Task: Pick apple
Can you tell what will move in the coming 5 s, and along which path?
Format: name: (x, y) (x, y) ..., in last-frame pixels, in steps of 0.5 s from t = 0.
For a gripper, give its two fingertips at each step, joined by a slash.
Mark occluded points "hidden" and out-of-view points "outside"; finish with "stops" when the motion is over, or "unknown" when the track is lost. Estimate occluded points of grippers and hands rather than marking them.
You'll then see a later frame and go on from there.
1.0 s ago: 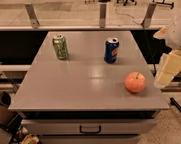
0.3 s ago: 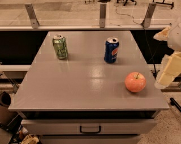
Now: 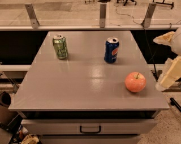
red apple: (135, 82) (135, 82) (135, 82) (135, 82) (135, 82) (135, 82) (135, 82) (134, 81) (132, 80) (131, 79) (131, 76)
robot gripper: (154, 40)/(158, 89) (153, 49)/(158, 93) (151, 53)/(156, 95) (146, 56)/(151, 95) (141, 59)/(147, 96) (136, 62)/(144, 97) (130, 65)/(140, 98) (126, 69)/(134, 94) (123, 73)/(128, 90) (122, 72)/(127, 89) (122, 69)/(127, 87)

